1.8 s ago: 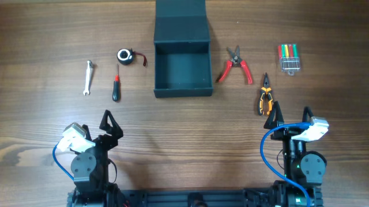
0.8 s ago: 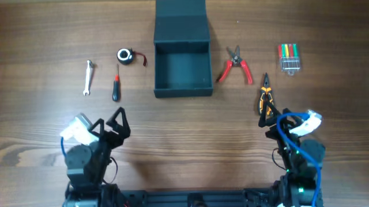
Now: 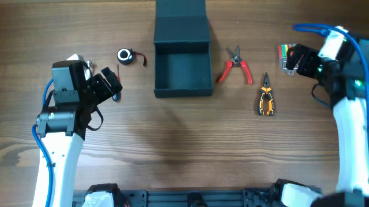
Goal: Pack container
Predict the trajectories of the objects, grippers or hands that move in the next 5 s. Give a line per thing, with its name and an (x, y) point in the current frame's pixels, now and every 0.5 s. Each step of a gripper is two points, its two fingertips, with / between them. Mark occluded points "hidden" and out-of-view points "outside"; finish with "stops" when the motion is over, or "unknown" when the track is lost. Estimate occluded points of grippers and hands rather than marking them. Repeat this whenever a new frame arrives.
clear pack of colorful screwdrivers: (289, 59) (289, 59) (289, 59) (289, 59) (289, 59) (288, 60) (284, 44) (214, 31) (181, 60) (173, 62) (173, 59)
robot's right gripper: (288, 51)/(316, 60) (289, 50)/(318, 55) (286, 47)/(312, 50) (277, 62)/(301, 63) (277, 62)/(298, 62) (279, 63)/(295, 65) (274, 54)/(290, 59) (211, 38)/(229, 30) (174, 72)/(179, 54) (173, 66)/(174, 46) (178, 67)/(178, 49)

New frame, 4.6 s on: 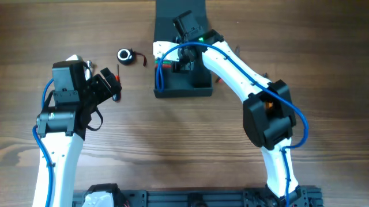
robot's right gripper: (174, 68)/(174, 49) (178, 66)/(178, 48) (177, 62)/(184, 36) (282, 29)/(314, 32) (259, 77)/(283, 83) (254, 97)/(276, 102) (254, 99)/(276, 103) (255, 97)/(275, 99) (257, 98)/(275, 102) (262, 94)/(273, 96) (263, 96)/(272, 98)

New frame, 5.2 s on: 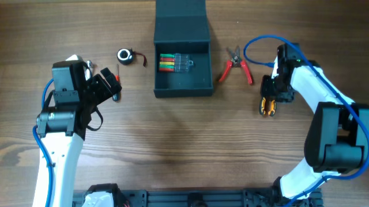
orange and black pliers: (268, 98) (246, 67) (203, 56) (191, 57) (184, 77) (184, 82) stops
red-handled snips: (236, 66) (236, 66) hidden (236, 66) (236, 66) (236, 66) (236, 66) (236, 66) (236, 65) (238, 65) (245, 40)
robot's right gripper: (264, 94)/(273, 96) (242, 56)/(253, 52) (196, 54)/(202, 44) (180, 65)/(183, 55) (178, 81)/(180, 72) (179, 85)/(181, 71) (199, 29)/(218, 10) (250, 62)/(265, 65) (239, 65)/(251, 66) (245, 71)/(248, 71) (248, 73)/(249, 73)

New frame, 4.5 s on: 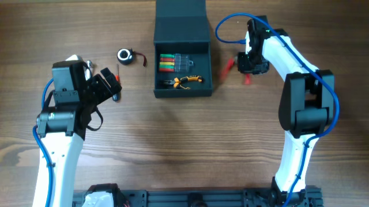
red-handled snips: (238, 65) (245, 40) (237, 29) (183, 63) (185, 64) stops
robot's left gripper: (87, 92)/(113, 77) (87, 92)/(113, 77) (87, 92)/(113, 77) (87, 92)/(113, 77) (87, 92)/(113, 77) (87, 92)/(113, 77) (87, 92)/(113, 77) (95, 99)/(121, 84) (100, 57)/(125, 51) (109, 49)/(133, 52) (112, 61)/(134, 63)
robot's right gripper: (245, 71)/(248, 71) (248, 73)/(249, 73) (243, 31)/(245, 30) (190, 54)/(190, 52) (192, 52)/(192, 50) (186, 51)/(190, 39) (289, 20)/(315, 24) (308, 29)/(334, 45) stops

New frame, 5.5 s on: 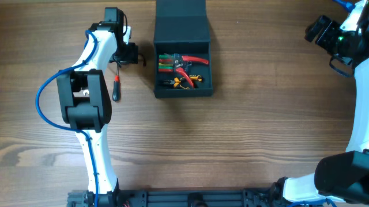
robot's left gripper: (118, 59)/(135, 60) (122, 57)/(131, 58) (118, 58)/(135, 59) (122, 57)/(136, 58) (125, 57)/(134, 58) (121, 53)/(130, 54) (144, 38)/(155, 43) (200, 68)/(205, 77) (195, 54)/(200, 62) (190, 54)/(196, 61) (192, 60)/(197, 68)

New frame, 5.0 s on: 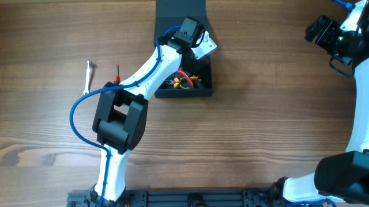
red and black screwdriver: (116, 86) (116, 86) (116, 86) (116, 86) (116, 86) (116, 86) (116, 72) (115, 49) hidden hidden hidden
robot's left gripper: (192, 60)/(197, 68) (185, 52)/(203, 70) (85, 67)/(117, 67) (92, 107)/(117, 102) (110, 94)/(129, 91) (113, 91)/(124, 91) (112, 90)/(113, 90) (154, 54)/(155, 55) (179, 75)/(179, 78) (173, 69)/(179, 85) (91, 48)/(116, 53)

